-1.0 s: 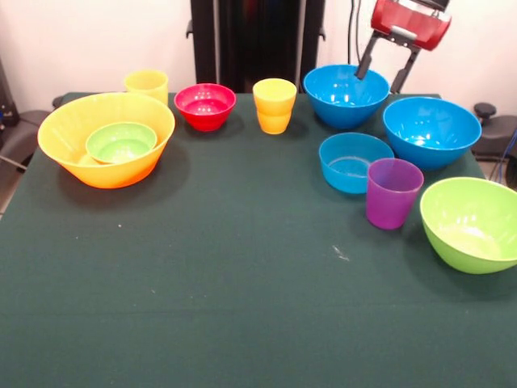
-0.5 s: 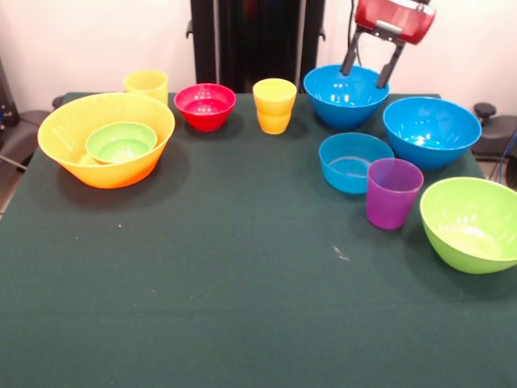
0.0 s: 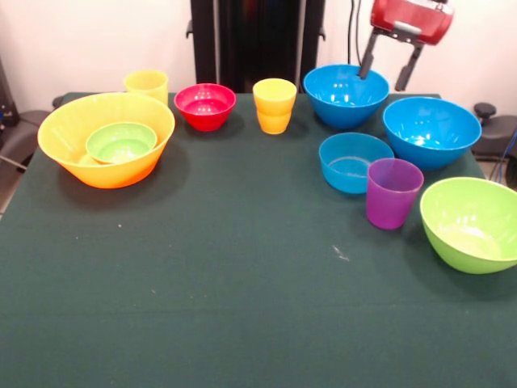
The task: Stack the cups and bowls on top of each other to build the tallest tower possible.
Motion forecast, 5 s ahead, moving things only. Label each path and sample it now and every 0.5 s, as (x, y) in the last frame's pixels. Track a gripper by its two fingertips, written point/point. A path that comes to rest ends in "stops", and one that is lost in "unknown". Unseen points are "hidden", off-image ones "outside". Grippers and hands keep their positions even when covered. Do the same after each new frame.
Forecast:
red robot gripper: (362, 78)/(399, 90) (387, 90)/(426, 101) (403, 112)/(442, 121) (414, 126)/(454, 132) (425, 128)/(465, 133) (426, 118)/(467, 123) (412, 105)/(451, 109) (394, 98)/(431, 102) (374, 97)/(411, 102) (359, 100)/(395, 104) (352, 102)/(388, 107)

